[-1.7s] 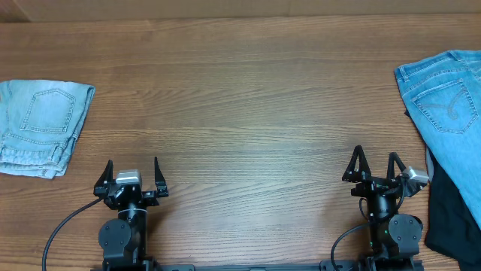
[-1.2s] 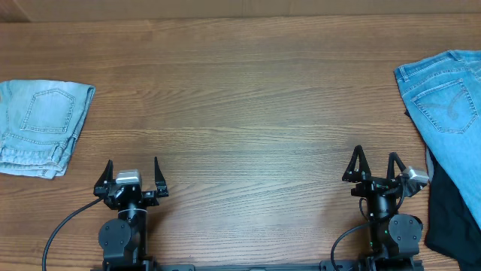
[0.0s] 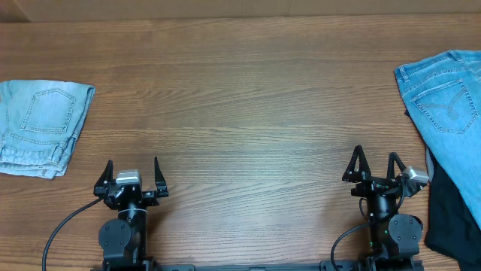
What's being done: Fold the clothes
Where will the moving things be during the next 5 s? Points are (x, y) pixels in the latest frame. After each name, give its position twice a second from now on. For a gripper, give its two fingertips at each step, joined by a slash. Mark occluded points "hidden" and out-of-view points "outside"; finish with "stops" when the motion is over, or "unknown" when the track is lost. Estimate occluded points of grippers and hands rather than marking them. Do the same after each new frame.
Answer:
robot's right gripper: (358, 148)/(391, 154) (358, 148)/(391, 154) (358, 148)/(391, 154) (358, 148)/(391, 154) (394, 133)/(430, 144) (427, 36)/(478, 60) (411, 27)/(453, 42) (390, 56)/(428, 53) (390, 81)/(423, 73) (389, 81)/(411, 75) (402, 77)/(403, 77)

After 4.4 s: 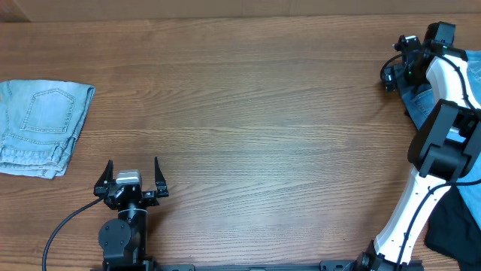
blue jeans with frayed hems: (452, 114) hidden hidden hidden hidden (416, 131) (344, 139) (312, 143) (289, 140) (272, 138) (249, 141)
robot's right gripper: (386, 82)/(416, 75) (402, 78)/(402, 78) (438, 40)/(438, 40) outside outside outside outside (185, 34)/(185, 34) (143, 73)/(143, 73) (123, 81)/(123, 81) (98, 103)/(121, 70)

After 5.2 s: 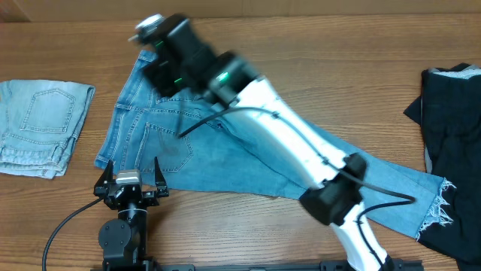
blue jeans with frayed hems: (237, 143) (237, 143) (237, 142) (237, 140) (237, 137) (239, 133) stops
robot's left gripper: (112, 163)/(154, 159) (112, 163)/(154, 159) (112, 163)/(154, 159) (112, 163)/(154, 159) (112, 163)/(154, 159) (112, 163)/(154, 159) (112, 163)/(154, 159) (112, 163)/(154, 159) (124, 151)/(168, 157) (254, 135)/(275, 165) (265, 153)/(265, 153)
robot's right gripper: (147, 76)/(168, 60) (343, 62)/(343, 62) (342, 134)/(342, 134) (335, 149)/(335, 149) (334, 139)/(334, 139) (340, 118)/(340, 118) (346, 124)/(346, 124) stops

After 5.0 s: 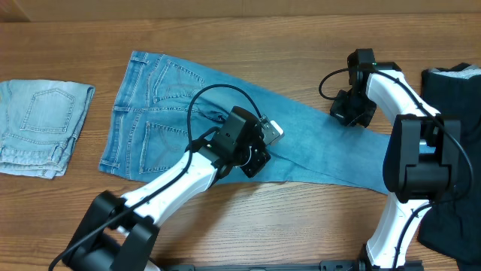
robot's left gripper: (265, 153)/(265, 153) (255, 151)/(255, 151) (244, 157)/(244, 157) (240, 163)/(240, 163) (240, 163)/(240, 163) (236, 166)/(236, 166) stops
robot's right gripper: (342, 124)/(342, 124) (345, 121)/(345, 121) (340, 116)/(340, 116) (326, 124)/(326, 124) (325, 120)/(325, 120) (326, 100)/(326, 100) (349, 106)/(349, 106) (345, 109)/(345, 109) (361, 102)/(361, 103) (336, 117)/(356, 126) (340, 121)/(345, 122)

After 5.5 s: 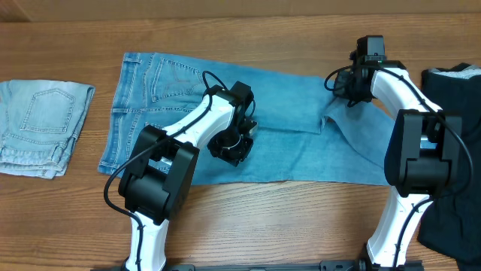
robot's left gripper: (235, 166)/(236, 166) (235, 166)/(236, 166) (234, 166)/(238, 167) (234, 165)/(238, 167) (235, 163)/(235, 163) (173, 49)/(174, 49) (164, 85)/(164, 85) (133, 74)/(133, 74) (148, 70)/(149, 70) (156, 92)/(156, 92) (205, 94)/(205, 94)
robot's right gripper: (340, 91)/(342, 92) (338, 68)/(345, 69) (379, 118)/(380, 118) (379, 112)/(379, 112) (392, 79)/(392, 79) (376, 51)/(404, 63) (374, 67)/(398, 78) (365, 64)/(390, 74) (369, 87)/(369, 87) (385, 105)/(385, 105) (383, 83)/(383, 83)

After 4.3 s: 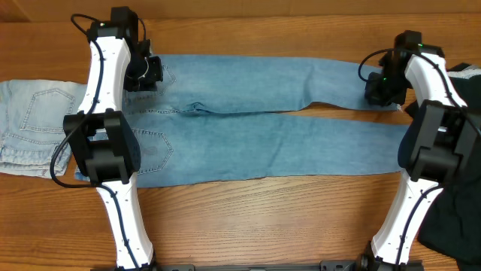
robot's left gripper: (156, 89)/(156, 89) (160, 75)/(160, 75) (216, 109)/(216, 109) (200, 108)/(200, 108) (201, 109)/(202, 109) (139, 57)/(176, 50) (120, 48)/(157, 38) (109, 32)/(144, 22) (101, 54)/(133, 42) (93, 60)/(124, 47) (109, 65)/(118, 62)
robot's right gripper: (371, 103)/(371, 103) (389, 93)/(389, 93) (382, 83)/(382, 83) (382, 83)/(382, 83) (384, 82)/(384, 82) (382, 52)/(413, 64) (379, 55)/(411, 69) (389, 35)/(422, 44) (373, 72)/(403, 80) (376, 74)/(400, 79) (379, 75)/(398, 79)

